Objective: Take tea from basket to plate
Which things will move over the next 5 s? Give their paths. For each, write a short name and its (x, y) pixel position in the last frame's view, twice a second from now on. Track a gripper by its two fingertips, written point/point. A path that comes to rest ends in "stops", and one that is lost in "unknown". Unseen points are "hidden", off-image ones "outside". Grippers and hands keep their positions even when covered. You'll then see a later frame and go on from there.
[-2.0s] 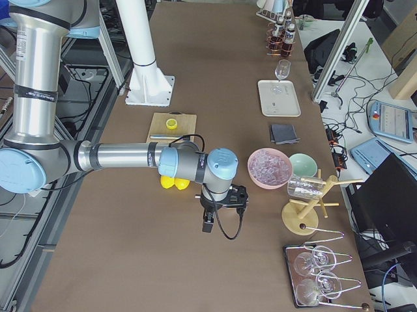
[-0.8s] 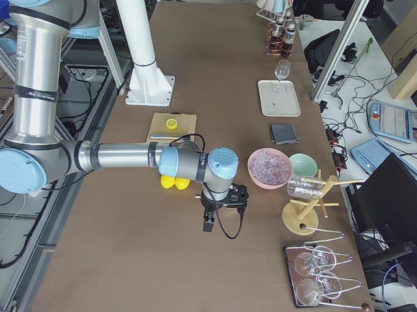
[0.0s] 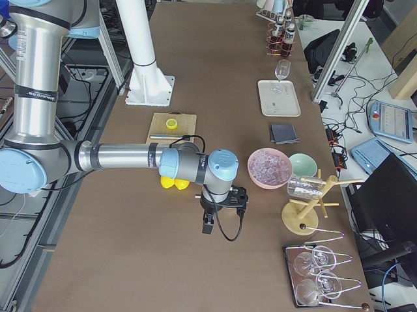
copper wire basket: (280, 38) (280, 38) (280, 38) (280, 38) (280, 38) (280, 38) (280, 38) (279, 35) (278, 31) (275, 27) (263, 22)
tea bottle with white cap: (288, 40) (288, 40) (288, 40) (288, 40) (288, 40) (288, 40) (288, 40) (288, 37) (287, 33) (284, 30) (272, 25)
tea bottle with white cap: (276, 34) (276, 34) (276, 34) (276, 34) (276, 34) (276, 34) (276, 34) (275, 31) (274, 27) (270, 23) (257, 19)
tea bottle with white cap: (285, 28) (285, 28) (285, 28) (285, 28) (285, 28) (285, 28) (285, 28) (285, 25) (285, 22) (282, 19) (270, 15)
robot's left gripper: outside outside outside/(282, 0) (295, 1)/(281, 6) (294, 0)/(281, 5) (294, 1)/(281, 6) (294, 3)/(284, 6) (291, 4)/(288, 5) outside outside outside

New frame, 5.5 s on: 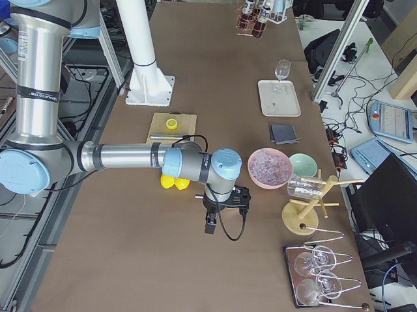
copper wire basket: (251, 18) (244, 37) (237, 55) (228, 71) (226, 78) (226, 82) (223, 82) (219, 82) (218, 83) (224, 83) (225, 83)
tea bottle with white cap: (261, 21) (255, 40) (248, 59) (237, 76) (236, 83) (236, 87) (232, 88) (228, 88) (227, 89) (235, 89) (236, 88)
tea bottle with white cap: (246, 14) (238, 32) (231, 50) (221, 65) (219, 73) (219, 78) (215, 79) (212, 79) (211, 79) (217, 79) (219, 80)
tea bottle with white cap: (258, 11) (252, 27) (246, 43) (237, 61) (235, 67) (234, 70) (230, 70) (227, 71) (226, 71) (231, 70) (232, 71)
robot's left gripper: outside outside (247, 17)/(243, 18) (238, 35)/(234, 36) (235, 43)/(230, 43) (231, 47)/(227, 47) (227, 52)/(223, 53) (227, 55)/(223, 56) (229, 52)/(225, 52) stops
robot's right gripper: (210, 208)/(208, 230) (210, 208)/(208, 230) (210, 208)/(208, 230) (210, 208)/(208, 230) (209, 209)/(206, 231) (209, 209)/(206, 231) (209, 209)/(206, 231) (209, 208)/(206, 230) (220, 190)/(219, 211) (235, 160)/(230, 178) (234, 134)/(228, 150)

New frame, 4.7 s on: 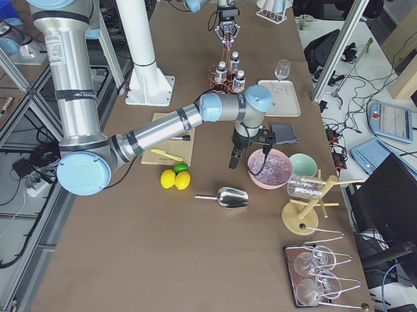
tea bottle with white cap: (237, 88) (236, 88) (235, 88) (235, 88) (235, 88) (235, 88) (237, 85) (241, 76) (251, 66) (265, 77) (279, 89)
tea bottle with white cap: (220, 79) (219, 80) (219, 80) (218, 80) (218, 80) (218, 80) (219, 80) (219, 79) (220, 76) (220, 73) (220, 70)
robot's left gripper: (229, 50)/(225, 51) (228, 52)/(224, 52) (228, 52)/(224, 52) (228, 52)/(224, 52) (228, 52)/(224, 52) (227, 51)/(223, 51) (227, 51)/(223, 52) (227, 51)/(223, 52) (227, 51)/(223, 51) (227, 50)/(223, 50) (232, 40)/(228, 41)
robot's right gripper: (237, 151)/(231, 168) (233, 126)/(226, 140) (230, 100)/(222, 112) (239, 76)/(231, 86) (244, 69)/(235, 79) (239, 70)/(233, 78) (241, 73)/(238, 77) (245, 62)/(241, 65) (255, 45)/(250, 48) (272, 53)/(269, 57) (282, 73)/(280, 77)

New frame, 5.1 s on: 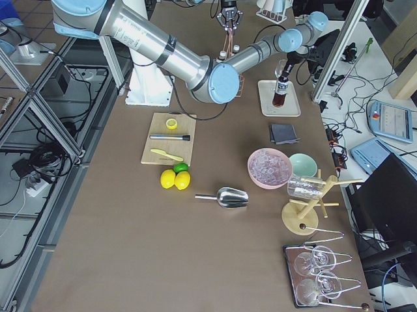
copper wire basket: (228, 75) (237, 57) (247, 43) (258, 30) (267, 22) (273, 25) (279, 28) (278, 30) (278, 33) (278, 35) (278, 36)
tea bottle with white cap: (220, 70) (231, 51) (242, 37) (252, 24) (260, 18) (267, 21) (274, 24) (274, 26) (273, 29) (273, 31) (274, 32)
tea bottle with white cap: (235, 63) (243, 44) (253, 31) (262, 18) (270, 14) (277, 17) (284, 20) (284, 22) (284, 24) stops
robot's left gripper: (232, 38)/(228, 39) (243, 19)/(239, 20) (256, 1)/(252, 2) outside outside outside outside outside outside outside/(286, 1) outside/(281, 2)
robot's right gripper: (282, 74)/(281, 79) (282, 80)/(281, 85) (281, 80)/(280, 86) (278, 69)/(276, 81) (260, 79)/(258, 91) (232, 112)/(234, 126) (218, 151)/(223, 168) (210, 186)/(217, 208) (209, 205)/(215, 228) (208, 208)/(213, 231) (205, 208)/(209, 232)

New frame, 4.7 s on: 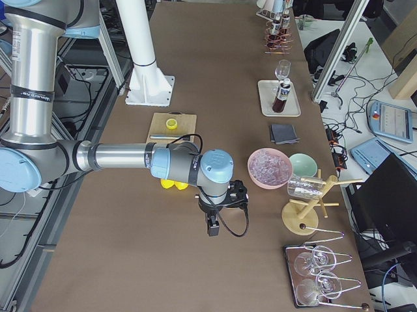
robot's left gripper: outside/(285, 2) outside/(281, 2) outside outside outside outside outside outside stops

